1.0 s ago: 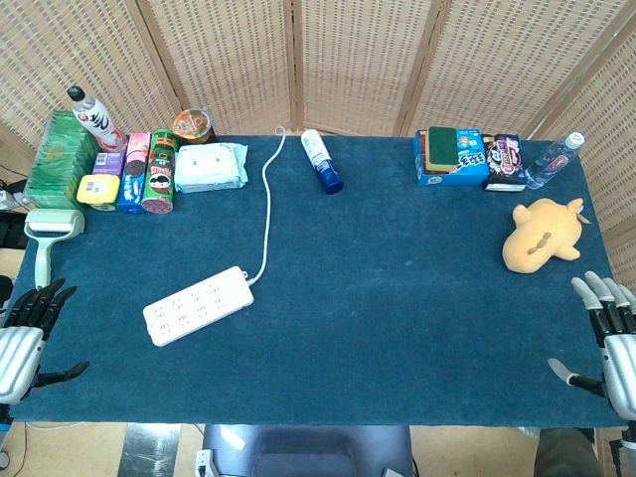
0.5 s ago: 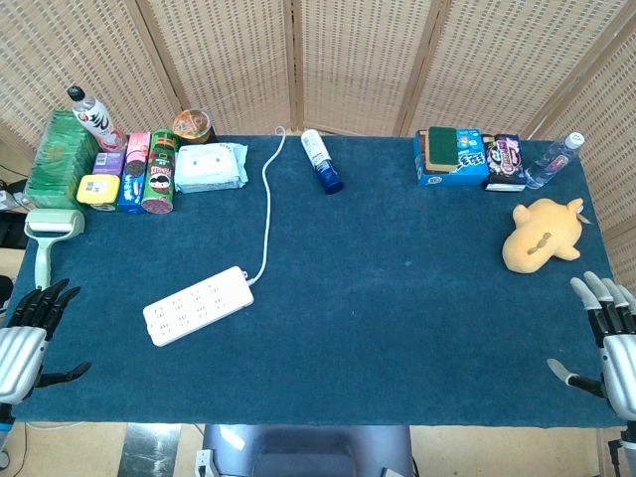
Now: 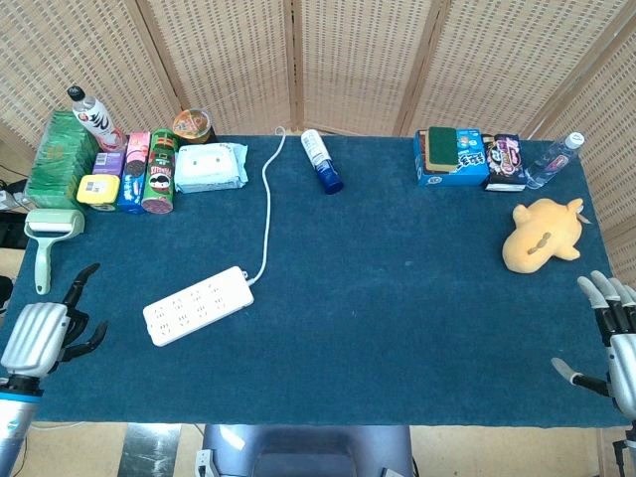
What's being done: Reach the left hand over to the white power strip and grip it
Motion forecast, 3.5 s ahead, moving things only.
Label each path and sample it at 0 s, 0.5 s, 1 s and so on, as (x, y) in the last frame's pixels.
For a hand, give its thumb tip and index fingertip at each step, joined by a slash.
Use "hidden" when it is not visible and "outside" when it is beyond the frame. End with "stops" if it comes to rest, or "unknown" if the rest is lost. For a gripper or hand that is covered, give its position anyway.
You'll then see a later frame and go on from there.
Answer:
left robot hand: (106, 322)/(98, 264) (157, 306)/(170, 282) (200, 302)/(212, 282) (219, 304)/(229, 287) (222, 305)/(232, 288) (223, 306)/(233, 288) (223, 305)/(232, 286) (227, 305)/(233, 276)

